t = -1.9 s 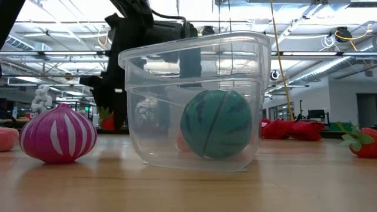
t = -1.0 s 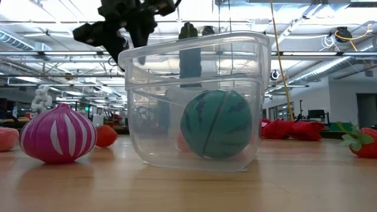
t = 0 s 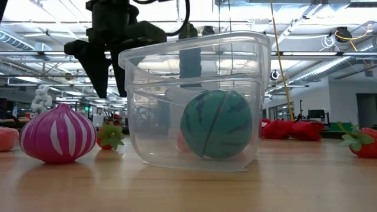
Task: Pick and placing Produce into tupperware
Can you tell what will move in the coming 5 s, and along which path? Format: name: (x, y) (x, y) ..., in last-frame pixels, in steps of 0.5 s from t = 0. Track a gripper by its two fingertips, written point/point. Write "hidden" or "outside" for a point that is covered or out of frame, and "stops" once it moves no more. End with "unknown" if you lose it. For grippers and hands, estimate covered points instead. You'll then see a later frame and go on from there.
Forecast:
robot's left gripper: (104, 98)/(124, 97) (103, 99)/(132, 97) (114, 97)/(127, 97) (107, 93)/(114, 100) (76, 97)/(82, 99) (68, 108)/(53, 109) (86, 106)/(61, 108) (101, 104)/(70, 104) (117, 129)/(86, 135) (126, 132)/(91, 136) (127, 141)/(91, 145)

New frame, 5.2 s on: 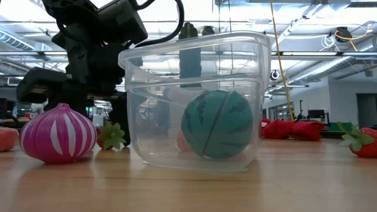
red toy strawberry: (109, 137) (110, 136) (111, 136) (113, 136) (117, 136) (120, 135) (107, 118) (128, 58) (164, 21) (175, 42) (186, 63)
robot's left gripper: (127, 149)/(90, 154) (130, 148)/(99, 150) (131, 148)/(101, 150) (130, 148)/(101, 150) (126, 149)/(103, 151) (121, 150)/(107, 151) (116, 129)/(102, 128) (141, 65)/(131, 61) (176, 28)/(167, 17) (195, 48)/(184, 37) (204, 72)/(195, 65)

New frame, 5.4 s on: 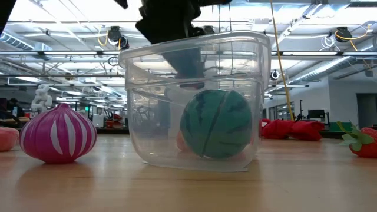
red toy strawberry: (196, 79) (195, 91) (194, 103) hidden hidden hidden hidden hidden hidden hidden hidden
round red toy fruit: (191, 140) (188, 139) (185, 139) (180, 139) (175, 140) (169, 140) stops
robot's left gripper: (202, 85)/(195, 80) (202, 106)/(198, 104) (205, 109)/(202, 108) (205, 109)/(202, 108) (206, 98)/(200, 93) outside outside (58, 48)/(38, 30) (53, 51)/(43, 34) (51, 42)/outside (59, 57)/(27, 7)

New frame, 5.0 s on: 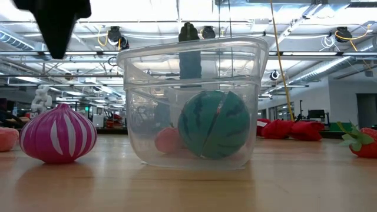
robot's left gripper: (59, 57)/(27, 7) (56, 98)/(36, 92) (73, 108)/(53, 97) (75, 108)/(55, 97) (72, 109)/(48, 95) (85, 109)/(67, 97) (74, 131)/(52, 126) (74, 152)/(52, 153) (65, 153)/(40, 152) (66, 153)/(41, 152) (68, 153)/(44, 153)

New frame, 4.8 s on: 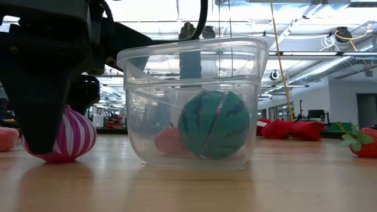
purple striped toy onion: (58, 135) (58, 135) (58, 135) (58, 135) (58, 135) (60, 134) (63, 132) (68, 109) (77, 52) (113, 33) (164, 47)
robot's left gripper: (68, 153)/(43, 153) (69, 153)/(44, 153) (68, 153)/(47, 153) (68, 153)/(46, 153) (70, 153)/(47, 153) (69, 153)/(50, 153) (69, 153)/(57, 153) (78, 144)/(65, 139) (67, 82)/(49, 67) (137, 20)/outside (191, 21)/outside

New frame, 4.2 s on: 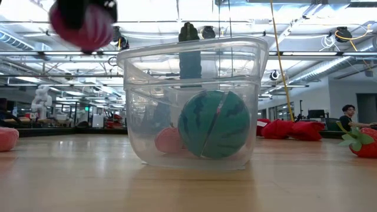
purple striped toy onion: (82, 24) (133, 39) (184, 53) (205, 65) (206, 75) (208, 85) (200, 99) (190, 114) (184, 123) stops
round red toy fruit: (169, 140) (169, 140) (169, 140) (169, 140) (169, 140) (169, 140) (166, 141) (161, 142) stops
robot's left gripper: (86, 55)/(73, 31) (159, 17)/outside (203, 50)/(217, 13) (206, 96)/(221, 74) (206, 109)/(223, 94) (205, 109)/(220, 94) (205, 109)/(219, 92) (199, 111)/(216, 87) (174, 15)/outside (67, 24)/(67, 10) (23, 106)/(18, 123)

